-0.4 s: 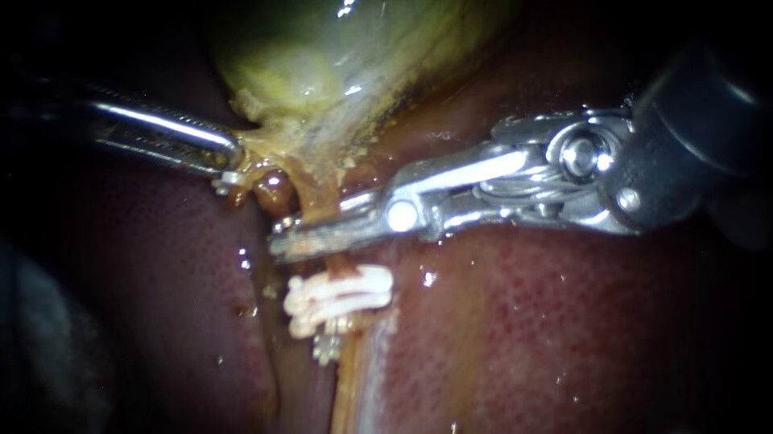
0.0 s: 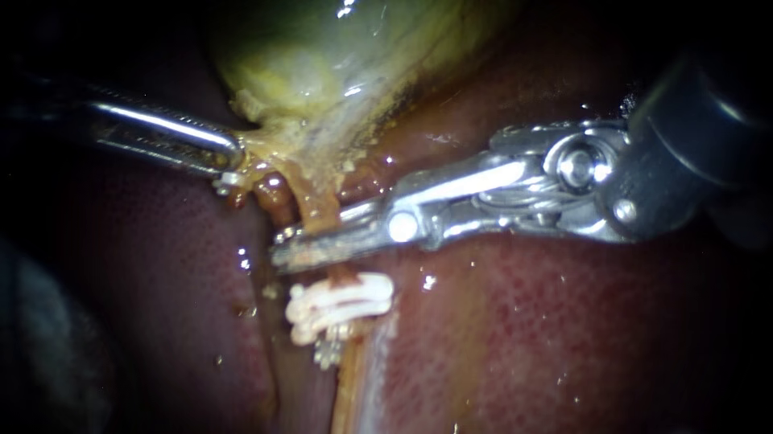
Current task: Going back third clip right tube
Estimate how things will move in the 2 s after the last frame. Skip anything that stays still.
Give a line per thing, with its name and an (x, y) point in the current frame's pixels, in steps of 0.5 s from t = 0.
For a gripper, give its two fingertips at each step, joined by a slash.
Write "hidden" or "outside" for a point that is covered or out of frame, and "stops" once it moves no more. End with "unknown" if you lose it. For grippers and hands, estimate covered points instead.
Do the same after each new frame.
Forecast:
white surgical clip: (322, 247) (327, 234) (322, 231) (331, 237) (358, 250)
white surgical clip: (341, 292) (335, 293) (329, 291) (336, 295) (358, 304)
white surgical clip: (342, 316) (337, 315) (331, 315) (338, 319) (356, 327)
green gallbladder: (359, 55) (356, 52) (355, 49) (359, 54) (371, 66)
yellowish tissue tube: (343, 292) (335, 293) (330, 291) (337, 295) (356, 303)
left gripper: (244, 149)/(237, 170) (242, 148)/(234, 169) (237, 147)/(230, 168) (250, 154)/(242, 175) (290, 172)/(279, 193)
right gripper: (278, 237)/(273, 263) (298, 237)/(306, 286) (422, 231)/(423, 312) (481, 226)/(484, 311) (493, 209)/(495, 294)

